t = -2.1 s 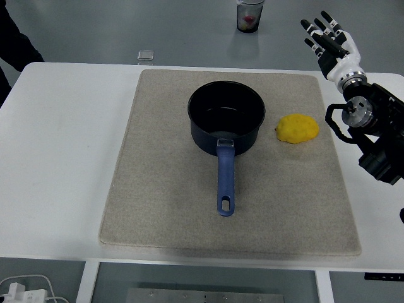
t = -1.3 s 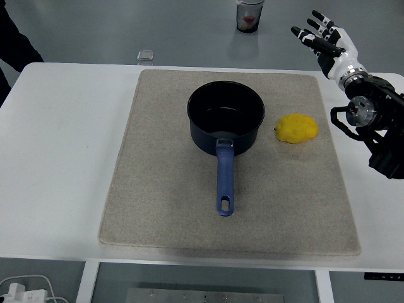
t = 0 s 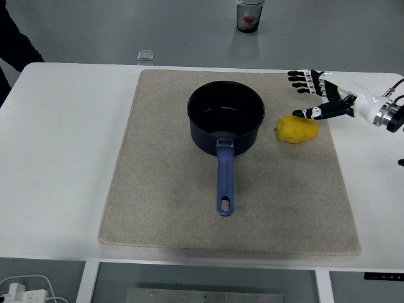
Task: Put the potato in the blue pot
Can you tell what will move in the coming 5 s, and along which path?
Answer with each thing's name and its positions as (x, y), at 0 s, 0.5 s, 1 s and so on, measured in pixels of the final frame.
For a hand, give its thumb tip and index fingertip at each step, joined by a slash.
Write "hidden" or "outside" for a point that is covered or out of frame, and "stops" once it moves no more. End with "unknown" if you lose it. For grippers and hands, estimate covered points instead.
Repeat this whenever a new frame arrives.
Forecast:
yellow potato: (297, 128) (297, 128) (297, 128) (297, 125) (292, 114) (282, 110) (282, 110) (280, 111) (281, 111) (280, 113) (278, 117)
black and white robot hand: (294, 113)/(288, 73) (297, 135)/(291, 95) (299, 142)/(293, 104) (301, 136)/(295, 106) (300, 113)/(296, 92) (298, 92)/(294, 81) (298, 99)/(290, 80) (285, 115)/(281, 75) (282, 128)/(275, 87) (285, 131)/(277, 95) (282, 130)/(276, 103)

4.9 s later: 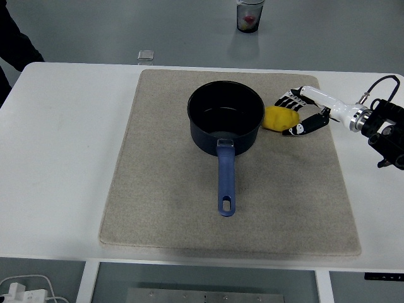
yellow potato: (279, 119) (276, 114) (276, 93) (274, 64) (249, 64) (228, 85) (228, 98) (231, 95) (234, 115) (235, 124) (234, 124)
black and white robot hand: (283, 133)/(275, 104) (281, 124)/(276, 99) (282, 104)/(278, 79) (281, 75)/(277, 47) (258, 75)/(253, 47) (236, 96)/(230, 68) (236, 109)/(232, 81) (238, 105)/(233, 76) (247, 88)/(245, 47) (287, 53)/(299, 23) (324, 21)/(340, 13)

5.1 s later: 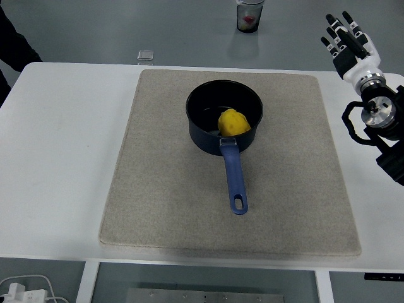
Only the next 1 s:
black and white robot hand: (328, 16)/(344, 13) (323, 15)/(339, 10) (313, 41)/(331, 26)

